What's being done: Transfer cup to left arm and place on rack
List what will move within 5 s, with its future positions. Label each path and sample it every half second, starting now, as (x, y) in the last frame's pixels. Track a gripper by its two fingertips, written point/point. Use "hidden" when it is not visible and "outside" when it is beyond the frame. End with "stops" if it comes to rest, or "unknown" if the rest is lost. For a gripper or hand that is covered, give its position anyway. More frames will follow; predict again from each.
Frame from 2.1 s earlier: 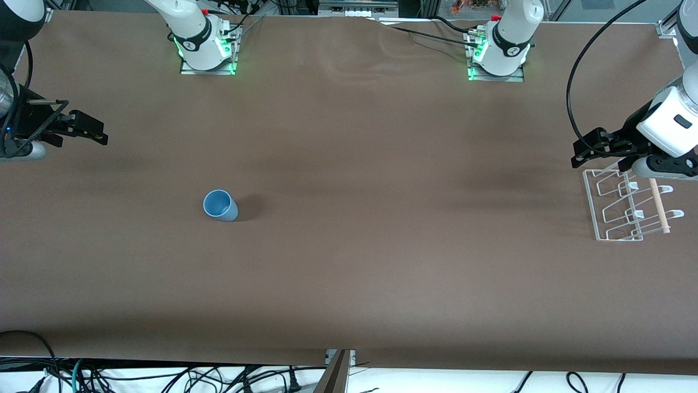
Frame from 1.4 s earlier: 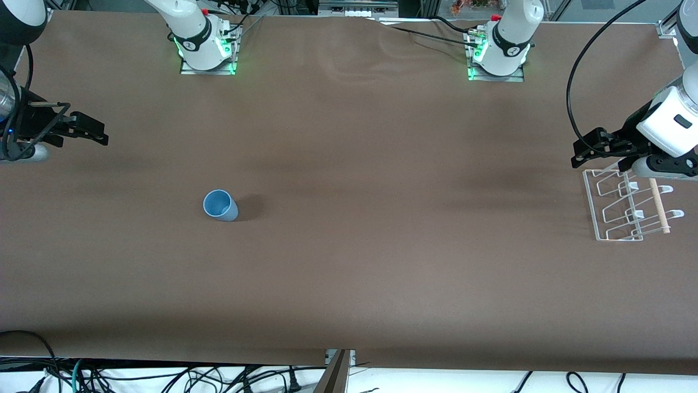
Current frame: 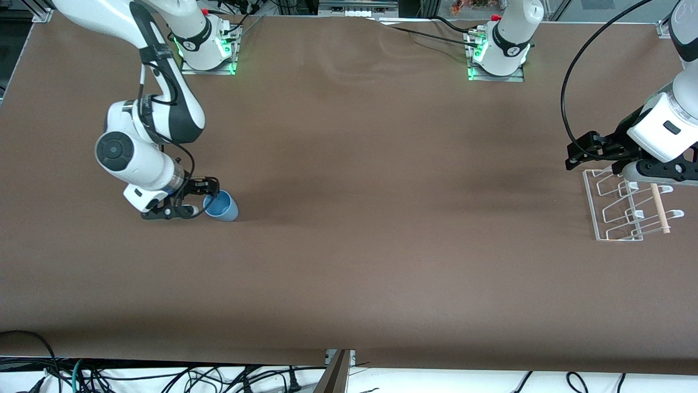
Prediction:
blue cup: (220, 205) (221, 205) (221, 205) (226, 203) (267, 199) (345, 179) (381, 158) (417, 137) (445, 121) stops
robot's left gripper: (568, 166)/(611, 170) (567, 166)/(610, 170) (565, 168)/(607, 172) (564, 169)/(606, 173) (565, 169)/(607, 173) (565, 169)/(607, 173) (564, 169)/(606, 173) (549, 169)/(591, 175) (516, 123)/(543, 154) (465, 76)/(478, 119) (456, 90)/(463, 135)
robot's right gripper: (183, 197)/(214, 195) (186, 204)/(216, 201) (201, 209)/(218, 208) (214, 205)/(215, 205) (259, 196)/(260, 196) (341, 170)/(342, 171) (426, 125)/(427, 126) (438, 113)/(439, 114) stops

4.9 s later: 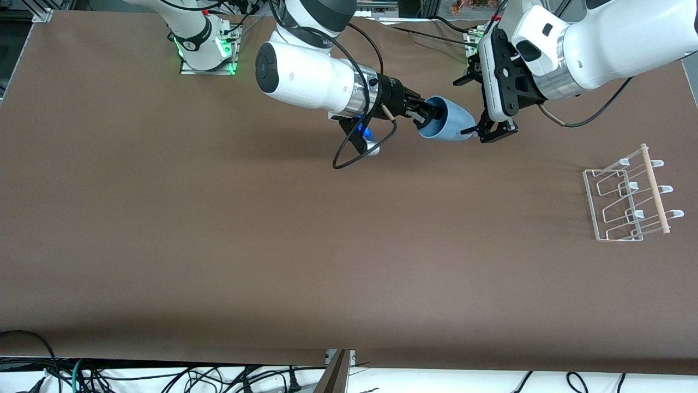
blue cup: (446, 121) (446, 121) (445, 121) (444, 123) (445, 123) (458, 127) hidden (600, 163) (632, 171) (657, 171) (644, 159)
robot's left gripper: (456, 86)/(463, 131) (447, 98)/(452, 141) (445, 108)/(448, 148) (443, 112)/(445, 146) (443, 113)/(446, 147) (457, 115)/(460, 148) (505, 124)/(511, 154) (569, 150)/(580, 177) (622, 159)/(632, 187) (658, 154)/(667, 180) (655, 146)/(662, 171)
robot's right gripper: (441, 113)/(442, 114) (441, 113)/(442, 114) (441, 113)/(442, 114) (440, 116)/(441, 117) (432, 109)/(447, 124) (378, 122)/(397, 150) (230, 162)/(240, 193) (172, 173)/(184, 202) (141, 143)/(169, 158) (93, 130)/(133, 140) (86, 136)/(126, 143)

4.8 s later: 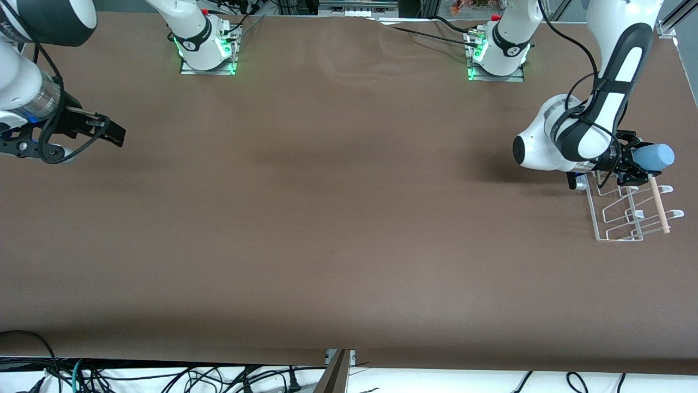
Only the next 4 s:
blue cup: (652, 157) (630, 163) (609, 169) (609, 169) (609, 169) hidden hidden hidden (609, 169)
robot's left gripper: (654, 148)/(661, 173) (652, 145)/(660, 169) (646, 142)/(656, 171) (643, 147)/(653, 176) (601, 149)/(624, 175) (545, 165)/(576, 185) (516, 180)/(554, 190) (563, 208)/(604, 211) (559, 175)/(598, 176)
robot's right gripper: (78, 135)/(120, 143) (99, 136)/(140, 141) (99, 136)/(139, 141) (96, 136)/(137, 141) (104, 137)/(145, 141) (100, 141)/(142, 145) stops

